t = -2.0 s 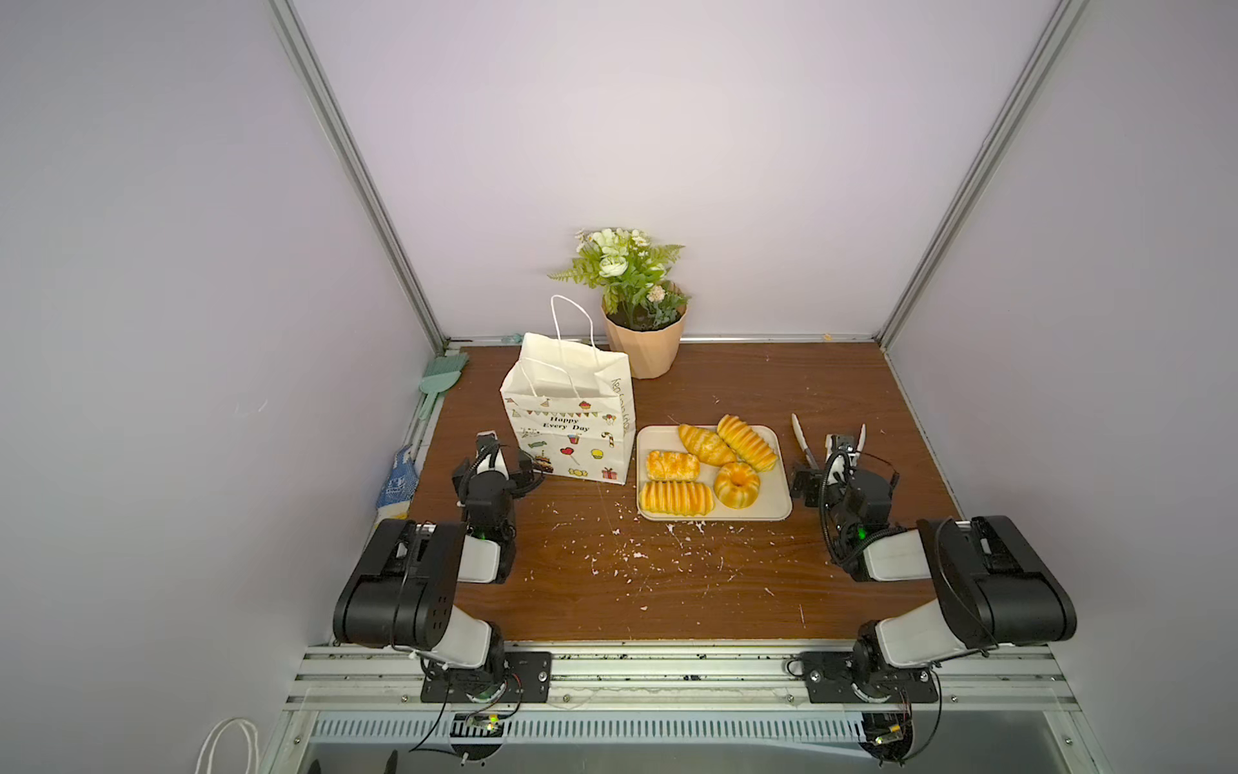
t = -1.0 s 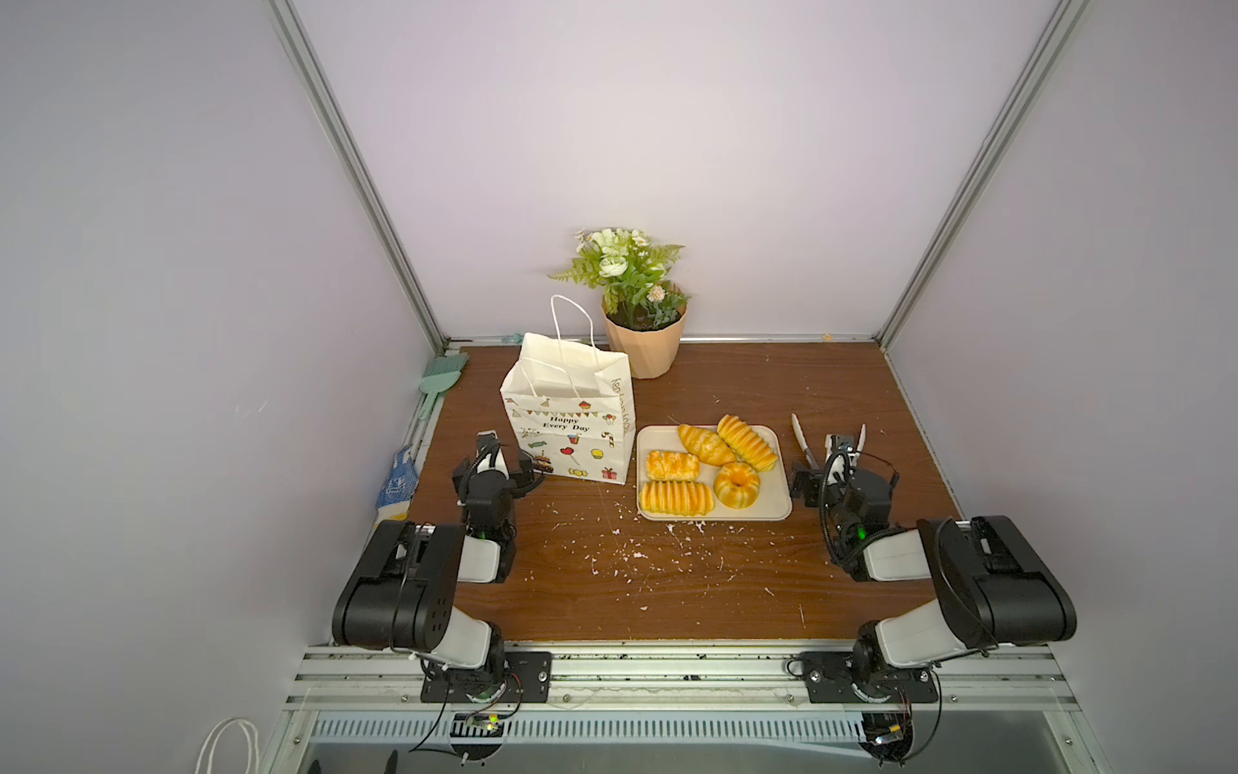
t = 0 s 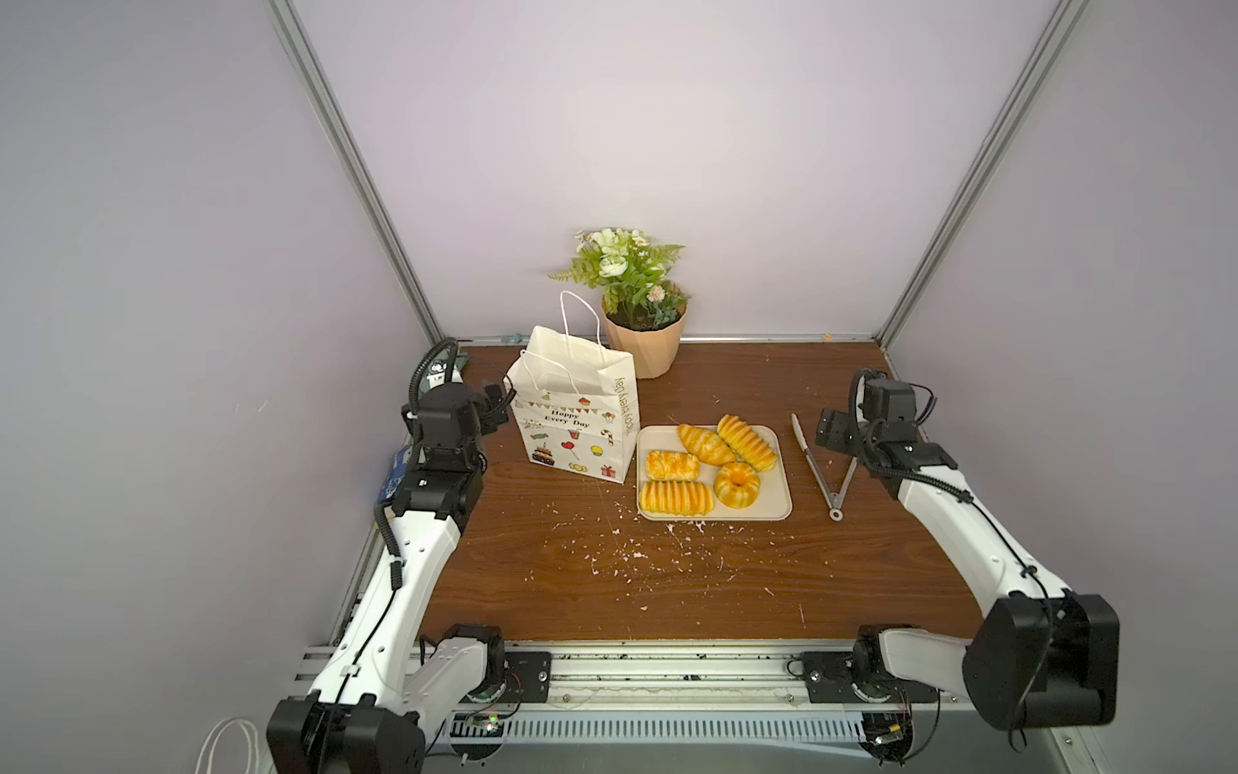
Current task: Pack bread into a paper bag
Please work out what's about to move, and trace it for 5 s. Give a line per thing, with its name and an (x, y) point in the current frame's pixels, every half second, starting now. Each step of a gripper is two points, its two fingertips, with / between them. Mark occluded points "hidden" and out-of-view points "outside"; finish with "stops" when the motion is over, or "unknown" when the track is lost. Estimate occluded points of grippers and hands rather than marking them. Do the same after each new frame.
metal tongs with white tips: (830, 462) (830, 462) (830, 462) (830, 462) (830, 461) (831, 462) (834, 446) stops
left gripper: (464, 391)/(513, 389) (482, 368)/(513, 375) (489, 360)/(509, 375) (492, 354)/(507, 375) (493, 354)/(508, 375) (492, 346)/(506, 367) (479, 303)/(492, 332) (498, 307)/(506, 338) (523, 311)/(528, 340) (536, 327)/(542, 350) (537, 341)/(540, 362)
right gripper: (820, 424)/(870, 424) (811, 459)/(861, 461) (812, 472)/(859, 474) (810, 473)/(854, 475) (813, 469)/(851, 471) (817, 466)/(849, 468) (822, 454)/(851, 449) (820, 455)/(849, 445) stops

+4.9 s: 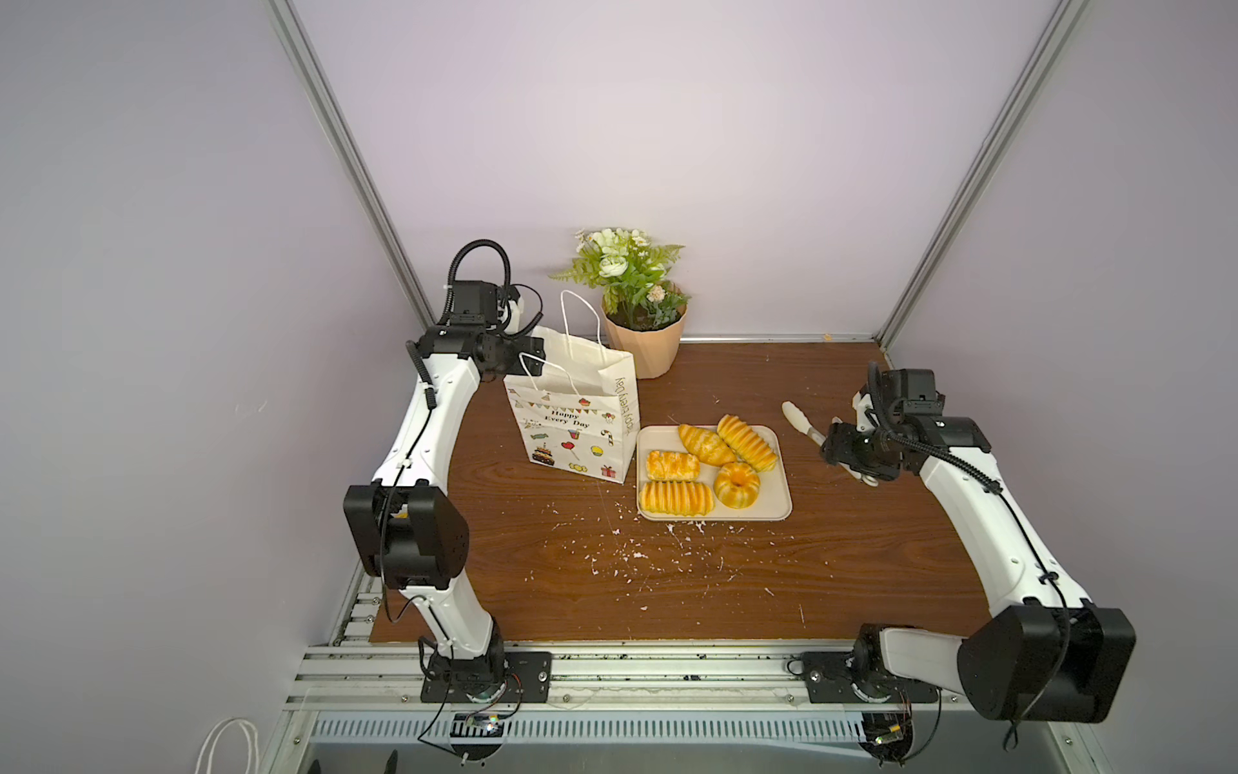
white printed paper bag: (575, 402) (575, 402) (573, 404) (576, 417) (575, 431) stops
metal tongs with white tips: (838, 437) (834, 437) (830, 432) (810, 428) (800, 449) (786, 450) (778, 449) (770, 449) (770, 449) (748, 395) (691, 366)
long ridged oval bread: (747, 441) (747, 441) (747, 441) (747, 441) (747, 441) (747, 441) (747, 441) (745, 441) (747, 439) (711, 373) (642, 337)
left gripper: (538, 342)/(542, 364) (532, 337)/(534, 354) (532, 346)/(534, 356) (541, 363)/(541, 372) stops
right gripper: (826, 449)/(855, 437) (822, 449)/(851, 437) (820, 443)/(849, 430) (802, 440)/(828, 424) (794, 457)/(817, 442) (782, 457)/(804, 443) (774, 457)/(795, 443) (768, 458)/(789, 443) (770, 457)/(787, 443) (751, 407)/(767, 395) (698, 382)/(713, 368)

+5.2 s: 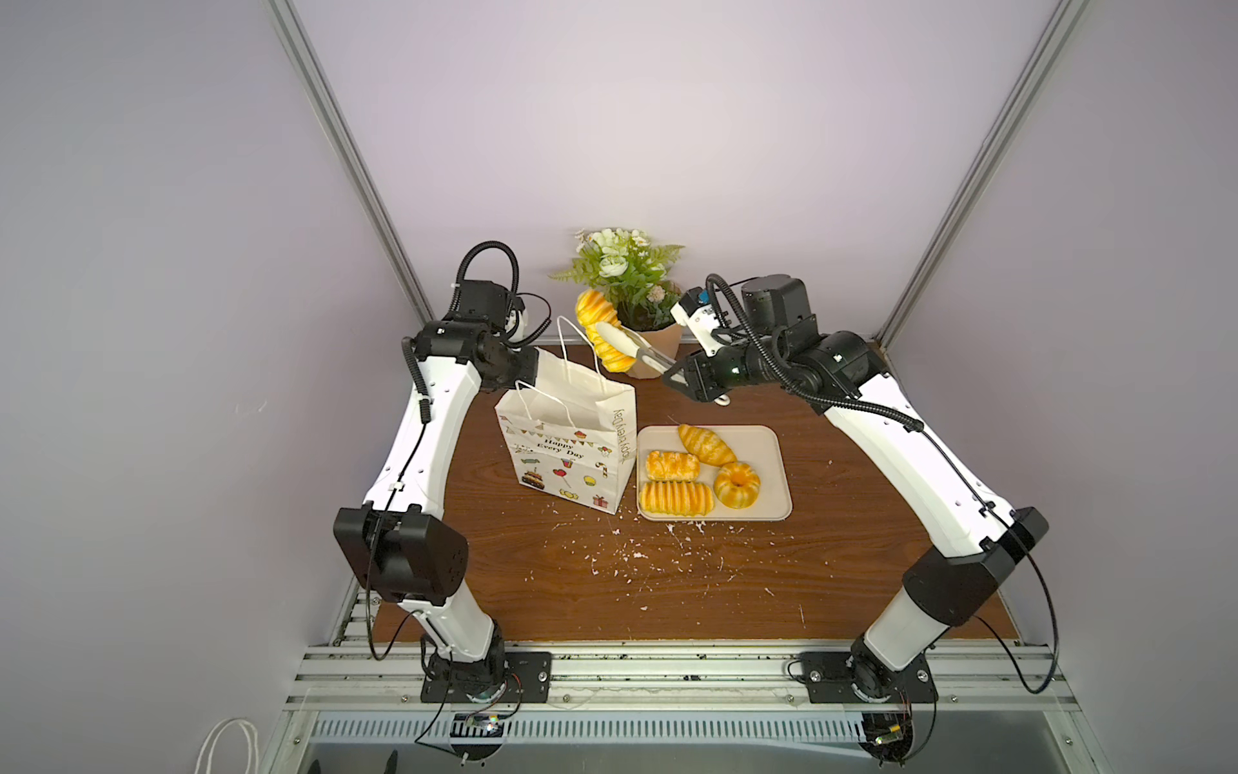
metal tongs with white tips: (660, 362) (652, 346) (630, 372) (616, 386) (623, 417) (615, 405) (612, 407) (616, 410) (641, 405) (694, 432) (752, 484)
long ridged oval bread: (606, 331) (597, 308) (579, 337) (570, 351) (579, 390) (567, 377) (568, 376) (567, 386) hidden hidden hidden
right gripper: (667, 379)/(683, 364) (664, 371)/(681, 354) (645, 394)/(661, 379) (631, 416)/(648, 399) (640, 444)/(655, 428) (628, 430)/(646, 414) (627, 432)/(645, 414) (634, 434)/(649, 415) (657, 429)/(675, 409) (704, 452)/(724, 432) (755, 496)/(774, 477)

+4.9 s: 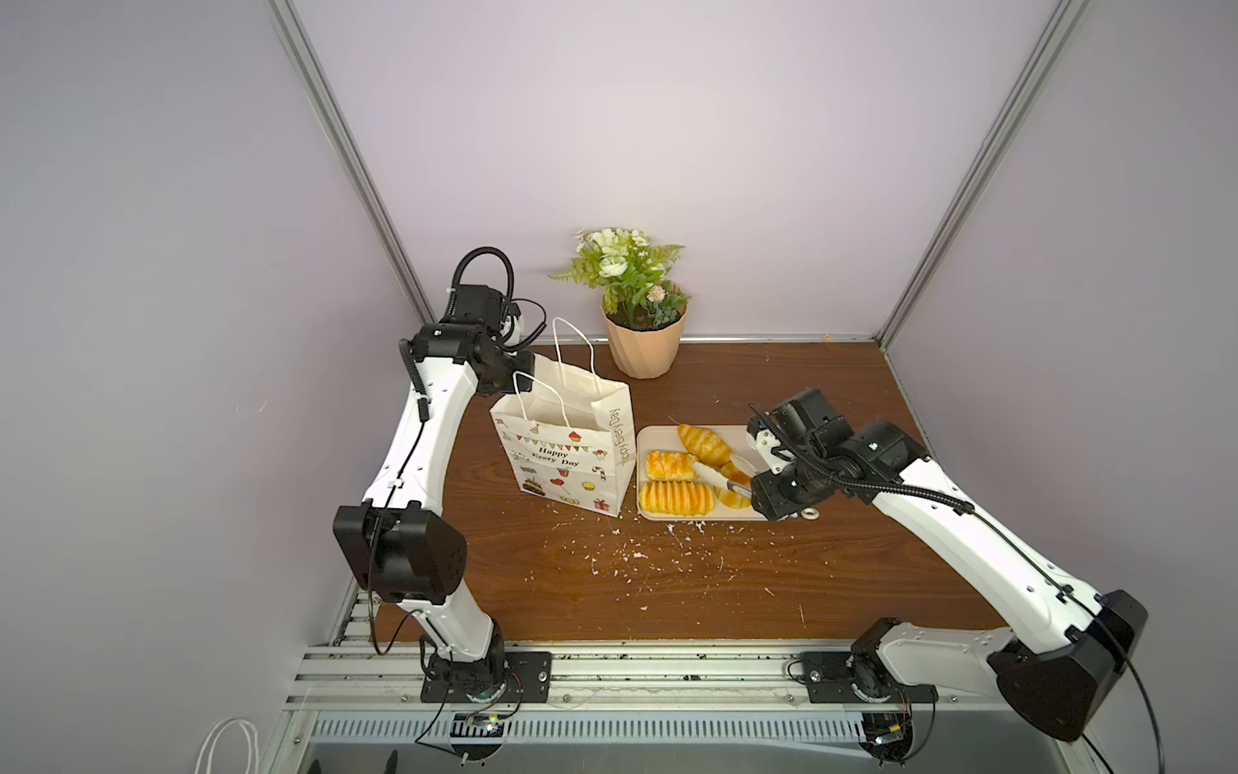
metal tongs with white tips: (749, 482) (767, 493) (764, 496) (760, 497) (760, 474) (741, 408) (658, 383) (646, 391) (658, 420) (632, 410) (618, 405)
round golden bun: (737, 484) (737, 484) (737, 482) (735, 482) (735, 456) (707, 381) (611, 356) (592, 362) (606, 395) (581, 388) (569, 383)
right gripper: (752, 495)/(772, 476) (765, 501)/(785, 483) (759, 504)/(779, 486) (753, 503)/(772, 488) (755, 481)/(773, 467) (741, 421)/(758, 406) (667, 401)/(683, 385) (658, 406)/(675, 391) (673, 439)/(691, 422) (646, 428)/(662, 411) (633, 421)/(648, 404)

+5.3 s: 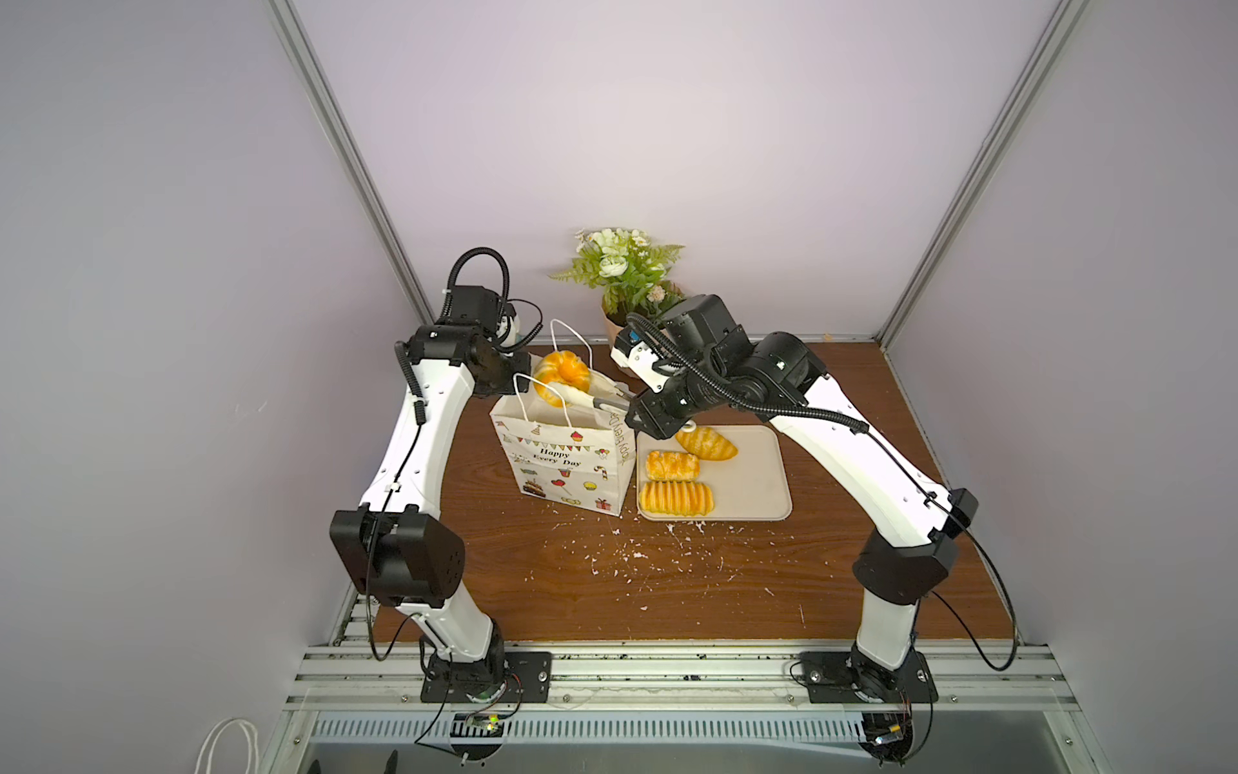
metal tongs with white tips: (611, 402) (614, 407) (655, 395) (735, 422) (757, 452) (746, 452) (734, 453) (734, 454) (741, 432) (729, 411) (702, 400)
golden croissant: (704, 443) (704, 443) (704, 443) (703, 443) (701, 443) (701, 442) (702, 441) (701, 439) (704, 414) (685, 389) (649, 374)
right gripper: (627, 418)/(642, 401) (628, 420)/(643, 401) (664, 414)/(684, 392) (733, 440)/(758, 420) (752, 466)/(777, 446) (743, 463)/(765, 446) (733, 462)/(752, 446) (730, 460)/(748, 447) (735, 438)/(751, 427) (728, 420)/(743, 409) (709, 415)/(724, 400)

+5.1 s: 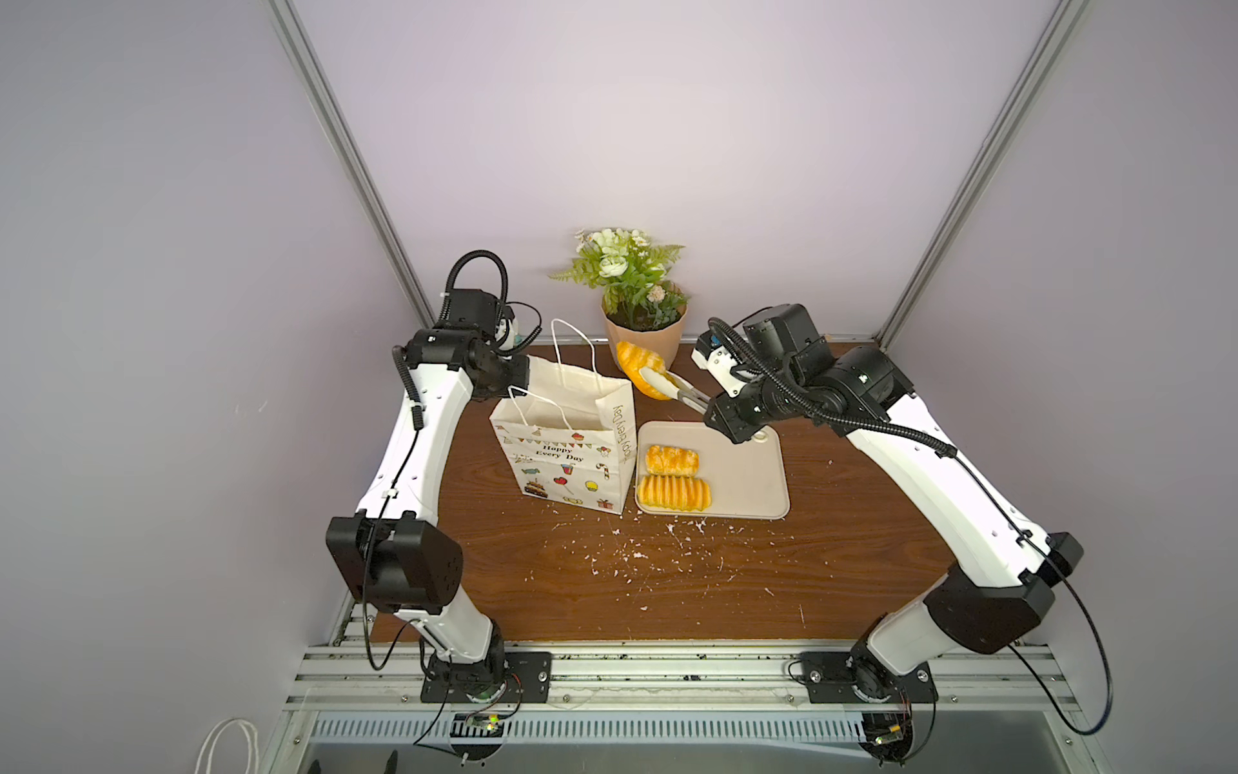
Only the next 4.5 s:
metal tongs with white tips: (698, 399) (690, 413) (653, 408) (623, 404) (614, 405) (627, 410) (631, 412) (625, 407) (611, 391) (601, 400)
golden croissant: (644, 372) (631, 384) (592, 381) (569, 378) (565, 378) (579, 383) (582, 385) (575, 382) (563, 366) (552, 378)
left gripper: (528, 366)/(528, 375) (528, 366)/(528, 375) (528, 366)/(528, 375) (527, 366)/(527, 375) (526, 366)/(526, 375) (526, 366)/(526, 375) (527, 363)/(527, 380) (517, 357)/(517, 384) (509, 352)/(509, 383) (486, 354)/(486, 385)
right gripper: (706, 414)/(722, 399) (701, 432)/(716, 414) (668, 428)/(683, 410) (640, 423)/(656, 406) (633, 423)/(648, 405) (647, 428)/(662, 410) (650, 428)/(665, 411) (643, 423)/(659, 405) (632, 406)/(648, 389) (619, 414)/(634, 397)

